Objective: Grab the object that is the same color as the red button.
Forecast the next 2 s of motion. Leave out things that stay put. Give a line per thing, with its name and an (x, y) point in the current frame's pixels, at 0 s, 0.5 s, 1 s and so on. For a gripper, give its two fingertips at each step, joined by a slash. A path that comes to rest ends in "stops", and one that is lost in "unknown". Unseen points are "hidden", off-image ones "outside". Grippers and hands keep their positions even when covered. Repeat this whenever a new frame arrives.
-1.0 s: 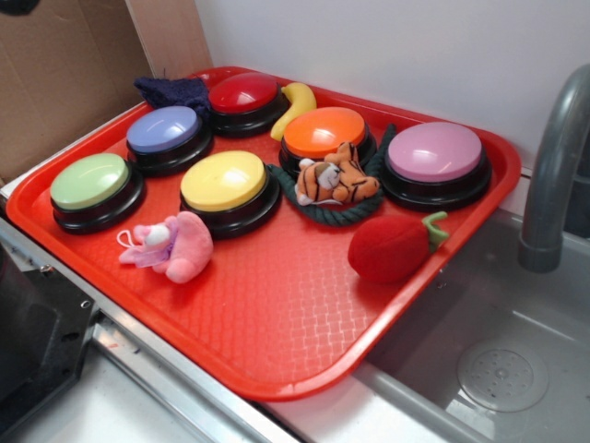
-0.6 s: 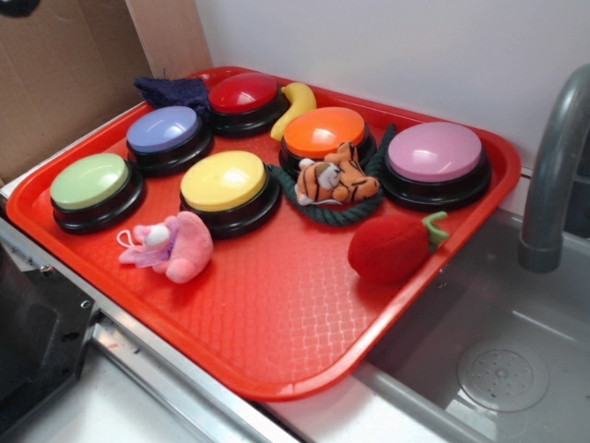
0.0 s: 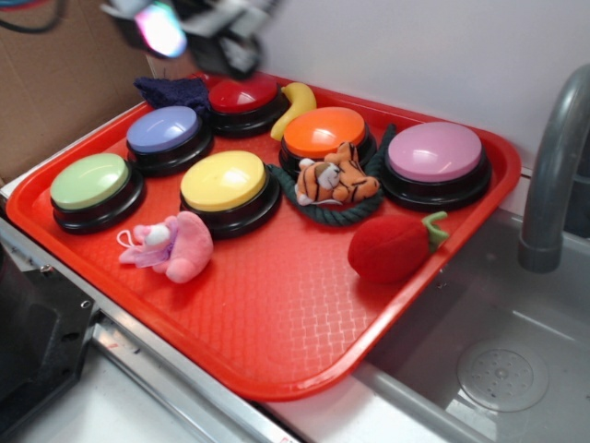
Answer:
red plush pepper with green stem: (394, 248) (394, 248) (391, 256) (371, 253) (297, 165)
robot's right gripper: (165, 52)/(224, 65) (308, 158)/(382, 173) (359, 241)/(430, 259) (366, 255)/(427, 268) (312, 172)/(352, 192)

